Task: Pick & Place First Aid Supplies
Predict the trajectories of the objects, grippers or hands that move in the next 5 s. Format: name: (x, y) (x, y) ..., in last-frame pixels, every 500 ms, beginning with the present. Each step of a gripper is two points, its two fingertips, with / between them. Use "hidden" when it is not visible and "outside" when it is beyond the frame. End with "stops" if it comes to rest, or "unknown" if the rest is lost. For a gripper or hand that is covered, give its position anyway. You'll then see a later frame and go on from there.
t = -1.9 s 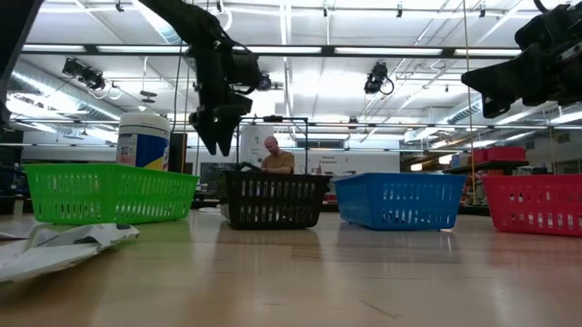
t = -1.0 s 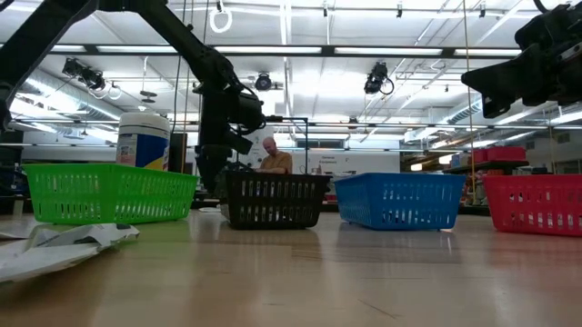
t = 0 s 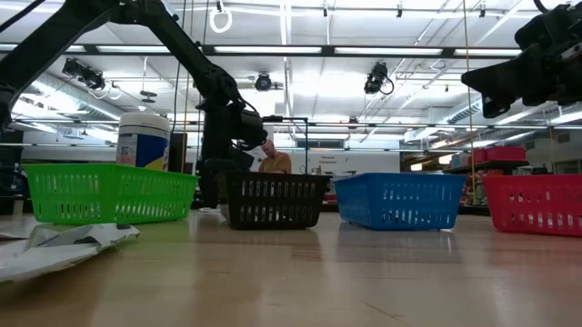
flat white packet: (211, 210) (211, 210) (211, 210) (212, 210) (217, 190) (233, 168) (249, 153) (256, 143) (258, 140) (264, 157) (267, 173)
robot's left gripper: (206, 204)/(212, 208) (205, 209)/(211, 212) (206, 210)/(211, 212) (207, 210)/(210, 212) (209, 194)/(213, 196) (227, 168)/(231, 167) (244, 155)/(247, 152) (249, 150)/(247, 146) (252, 143)/(250, 135) (253, 164)/(255, 159) (255, 180)/(257, 178)

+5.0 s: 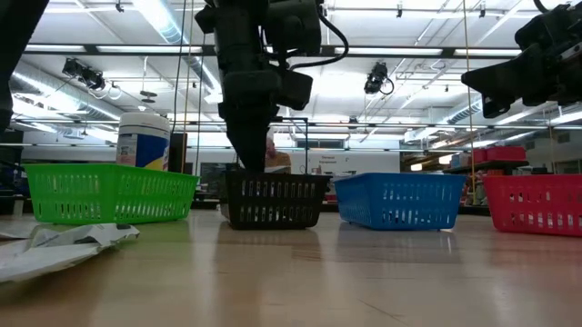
robot's left gripper: (255, 180)/(257, 178) (254, 181)/(261, 176) (255, 156)/(261, 144) (241, 146)/(264, 135) (220, 150)/(247, 149) (218, 161)/(245, 159) (211, 169)/(238, 167) (211, 188)/(237, 186) (219, 190)/(244, 193) (209, 202)/(234, 206) (211, 207)/(236, 211)

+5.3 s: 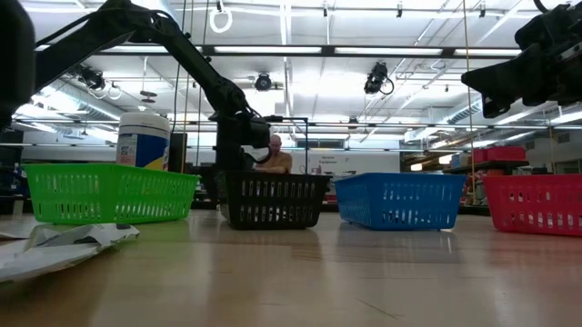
wrapped gauze roll: (227, 208) hidden hidden (241, 167) (263, 146) (278, 132) (279, 131) (279, 132) (272, 146) (267, 164) (270, 165)
robot's left gripper: (215, 208)/(236, 211) (220, 209)/(233, 211) (219, 205)/(232, 207) (229, 181)/(241, 182) (253, 152)/(265, 153) (279, 130)/(291, 129) (282, 136)/(293, 135) (272, 134)/(281, 132) (260, 151)/(268, 146) (257, 169)/(264, 166) (260, 169)/(266, 167)

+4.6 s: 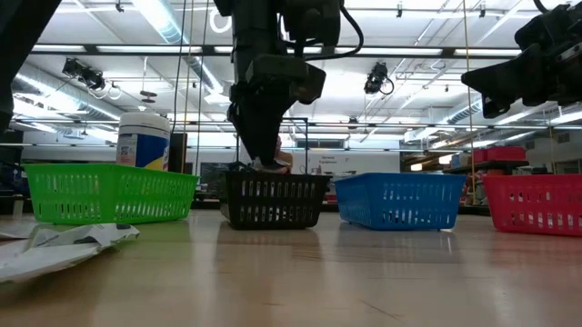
robot's left gripper: (258, 169)/(265, 166) (260, 169)/(267, 167) (260, 170)/(266, 168) (257, 171)/(269, 168) (244, 141)/(258, 133) (224, 141)/(252, 140) (206, 152)/(238, 156) (177, 165)/(213, 172) (157, 169)/(194, 174) (162, 177)/(198, 180) (163, 191)/(198, 191)

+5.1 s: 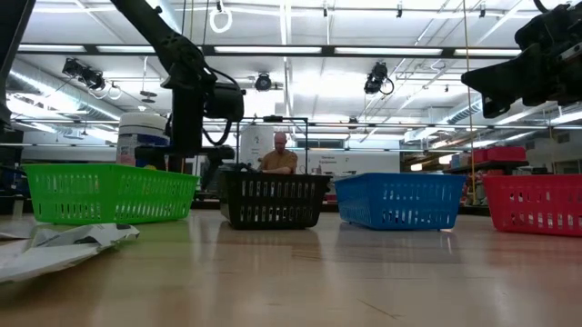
cream bandage strip: hidden hidden hidden hidden hidden hidden (191, 202) (200, 181) (212, 148) (213, 117) (174, 110)
robot's left gripper: (168, 192)/(202, 191) (164, 202)/(199, 202) (164, 209)/(199, 209) (167, 212)/(198, 211) (174, 212)/(192, 212) (175, 212)/(192, 212) (177, 210)/(193, 210) (190, 186)/(205, 184) (206, 146)/(221, 141) (207, 116)/(221, 108) (164, 115)/(177, 105)

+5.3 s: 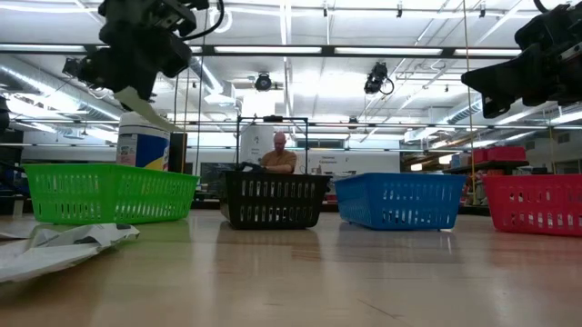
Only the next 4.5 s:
cream bandage strip: (145, 110) (129, 120) (123, 139) (123, 147) hidden hidden hidden hidden hidden hidden
robot's left gripper: (129, 109)/(143, 99) (110, 116)/(128, 108) (103, 138)/(119, 133) (105, 144)/(123, 140) (99, 144)/(129, 138) (111, 126)/(131, 110) (164, 87)/(166, 57) (184, 66)/(149, 30) (199, 73)/(147, 48) (169, 67)/(34, 42)

